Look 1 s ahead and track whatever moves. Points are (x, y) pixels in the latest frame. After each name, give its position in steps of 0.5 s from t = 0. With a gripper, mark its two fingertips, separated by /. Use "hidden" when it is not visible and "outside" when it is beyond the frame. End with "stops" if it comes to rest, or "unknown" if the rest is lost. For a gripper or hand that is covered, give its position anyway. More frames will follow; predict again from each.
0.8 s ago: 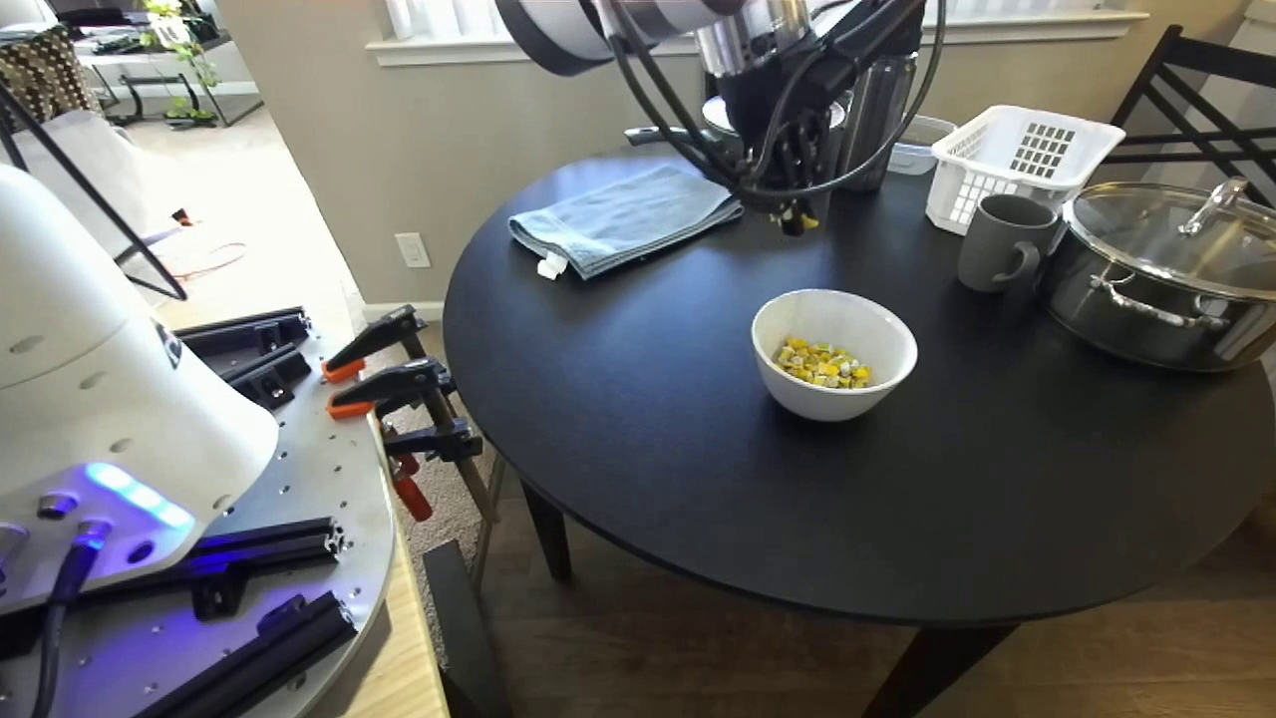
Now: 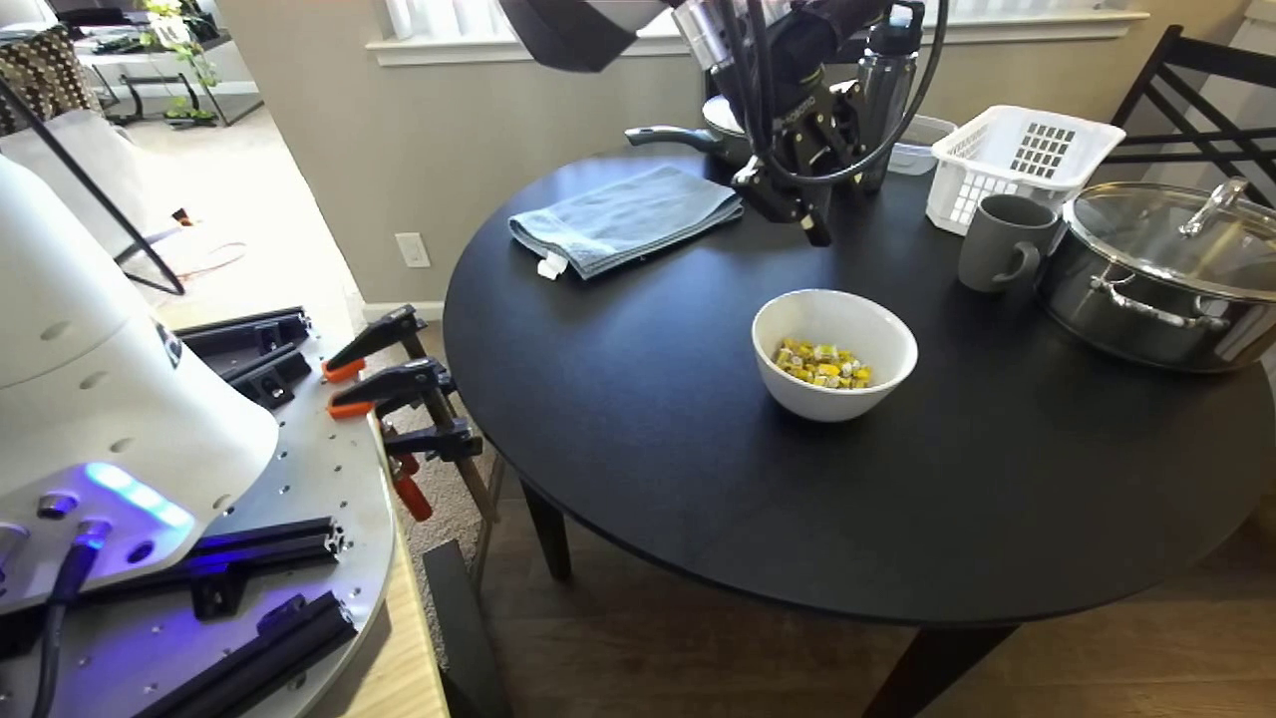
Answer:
gripper: (856, 214)/(827, 243) (840, 187)/(784, 243) (827, 185)/(770, 243)

